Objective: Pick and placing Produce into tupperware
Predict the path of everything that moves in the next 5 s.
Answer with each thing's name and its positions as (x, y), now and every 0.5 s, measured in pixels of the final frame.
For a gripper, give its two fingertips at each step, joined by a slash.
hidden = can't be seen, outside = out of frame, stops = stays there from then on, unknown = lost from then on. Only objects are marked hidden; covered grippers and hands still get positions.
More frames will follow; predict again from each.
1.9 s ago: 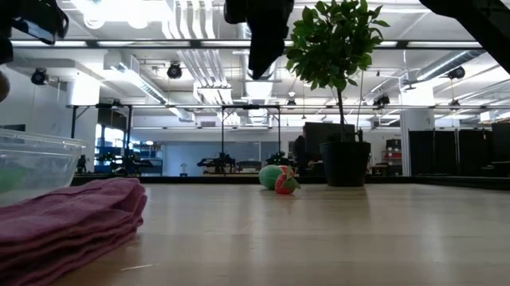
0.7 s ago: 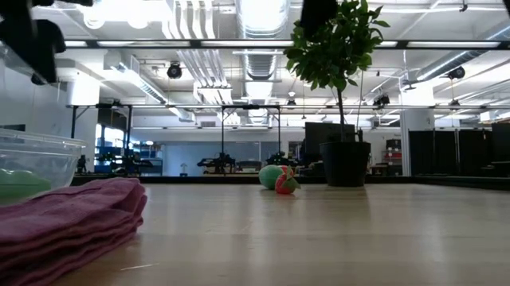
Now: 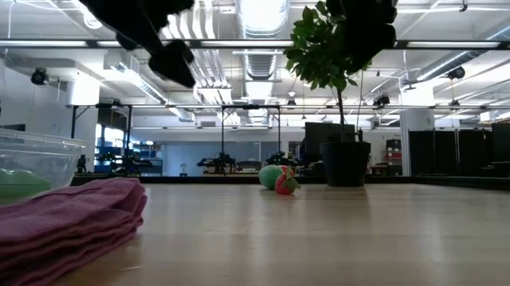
toy strawberry: (286, 184) (286, 184) (286, 184) (286, 184) (286, 184) (286, 184) (285, 184) (215, 114) (187, 54) (159, 5) (153, 14)
robot's left gripper: (190, 81)/(158, 48) (168, 29)/outside outside (152, 1)/outside (153, 4)/outside (160, 4)/outside outside outside (88, 56)/(72, 1) (111, 10)/outside (109, 13)/outside
robot's right gripper: (343, 60)/(352, 73) (327, 102)/(338, 113) (288, 155)/(305, 161) (289, 187)/(306, 184) (278, 191)/(293, 187) (276, 190)/(288, 187) (278, 190)/(286, 189) (209, 116)/(218, 126) (176, 47)/(185, 63) outside/(154, 18) (138, 7)/(144, 29)

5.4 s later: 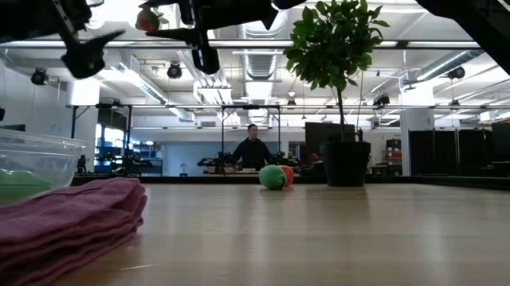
toy strawberry: (149, 21) (149, 20) (149, 17) (149, 17) (150, 19) (153, 31) (157, 40) (156, 46) stops
robot's left gripper: (125, 41)/outside (135, 34)/outside (141, 26)/outside (155, 48)/(136, 1) (159, 61)/(144, 38) (158, 51)/(148, 34) (161, 47)/(152, 33) (164, 54)/(156, 42) (164, 52)/(158, 40) (165, 56)/(161, 48) (164, 56)/(161, 49)
robot's right gripper: (139, 9)/(146, 31) (139, 10)/(146, 32) (140, 6)/(146, 28) (139, 5)/(146, 28) (139, 11)/(147, 32) (142, 24)/(150, 43) (145, 31)/(154, 49) (145, 37)/(153, 55) stops

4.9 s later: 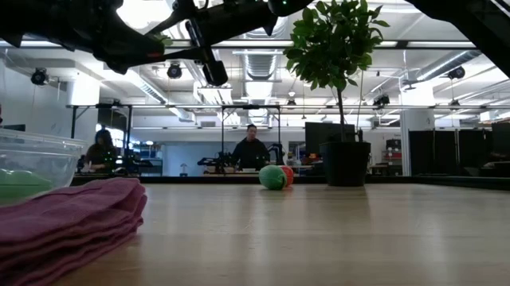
toy strawberry: (156, 46) (145, 56) (134, 67) (92, 60) (51, 82) (21, 125) (43, 173) (45, 180) (44, 180) (48, 179) (52, 178)
robot's left gripper: (164, 55)/(161, 48) (163, 59)/(160, 52) (155, 63)/(152, 57) (101, 70)/(94, 54) (41, 93)/(51, 75) outside/(7, 122) outside/(10, 142) (47, 144)/(64, 133) (87, 97)/(75, 82) (68, 137)/(44, 136) (66, 158)/(43, 161)
robot's right gripper: (145, 39)/(154, 58) (146, 40)/(155, 59) (144, 29)/(157, 58) (160, 18)/(173, 51) (165, 17)/(177, 50) (203, 36)/(214, 68) (212, 25)/(218, 56) (221, 31)/(226, 60) (227, 34)/(233, 63) (226, 32)/(231, 62) (226, 30)/(231, 60)

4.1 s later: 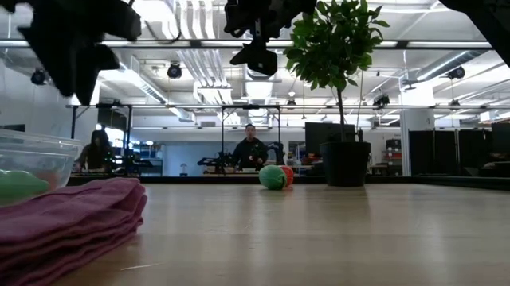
toy strawberry: (44, 180) (49, 179) (53, 178) (58, 177) (90, 179) (121, 181) (156, 181) (180, 181) stops
clear plastic tupperware: (27, 168) (30, 168) (33, 167) (37, 167) (86, 167) (136, 168) (178, 168) (198, 168) stops
robot's left gripper: (85, 103)/(70, 94) (66, 143)/(41, 143) (63, 159)/(45, 162) (63, 157)/(60, 158) (80, 163)/(79, 162) (128, 164)/(129, 163) (162, 163)/(164, 162) (167, 161)/(170, 161) (163, 162)/(175, 159) (179, 89)/(191, 72) (180, 28)/(185, 4)
robot's right gripper: (227, 34)/(233, 63) (226, 32)/(231, 62) (227, 28)/(232, 59) (238, 12)/(242, 41) (261, 8)/(265, 34) (268, 30)/(274, 53) (276, 28)/(282, 49) (292, 53)/(299, 70) (288, 54)/(295, 70) (291, 83)/(302, 92) (280, 137)/(297, 141)

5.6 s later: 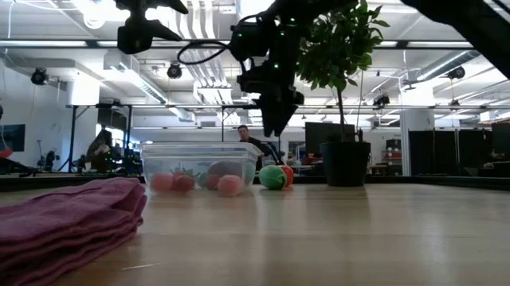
robot's left gripper: (180, 37)/(185, 13) (181, 38)/(185, 14) (183, 46)/(190, 25) (182, 46)/(189, 25) (165, 65)/(175, 49) (160, 72)/(169, 63) (158, 70)/(165, 67) (156, 71)/(163, 69) (156, 70)/(163, 69) (157, 70)/(164, 68) (157, 72)/(160, 72)
robot's right gripper: (267, 138)/(277, 137) (289, 149)/(291, 144) (284, 153)/(299, 152) (277, 150)/(279, 147) (267, 138)/(281, 131) (273, 138)/(293, 132) (272, 134)/(293, 133) (276, 157)/(295, 157) (268, 161)/(287, 163) (273, 170)/(292, 170) (272, 173)/(291, 174)

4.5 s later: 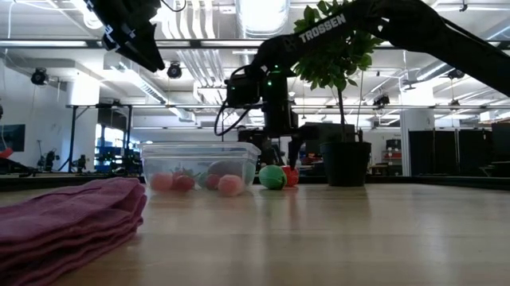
red toy tomato: (288, 176) (288, 176) (288, 176) (288, 176) (288, 176) (283, 175) (255, 139) (227, 111) (222, 141) (206, 172) (207, 172)
robot's left gripper: (157, 70)/(164, 68) (157, 72)/(160, 72) (157, 72)/(159, 73) (158, 72)/(159, 73) (159, 71)/(161, 72) (159, 71)/(161, 71) (156, 73)/(156, 75) (138, 61)/(139, 59) (137, 61)/(138, 58) (140, 67)/(141, 65) (138, 71)/(139, 69)
robot's right gripper: (273, 170)/(292, 170) (272, 173)/(291, 174) (273, 170)/(295, 173) (275, 170)/(296, 175) (277, 173)/(294, 178) (275, 174)/(291, 178) (246, 148)/(263, 153) (215, 96)/(240, 104) (214, 133)/(246, 138) (249, 123)/(287, 122) (250, 140)/(283, 141)

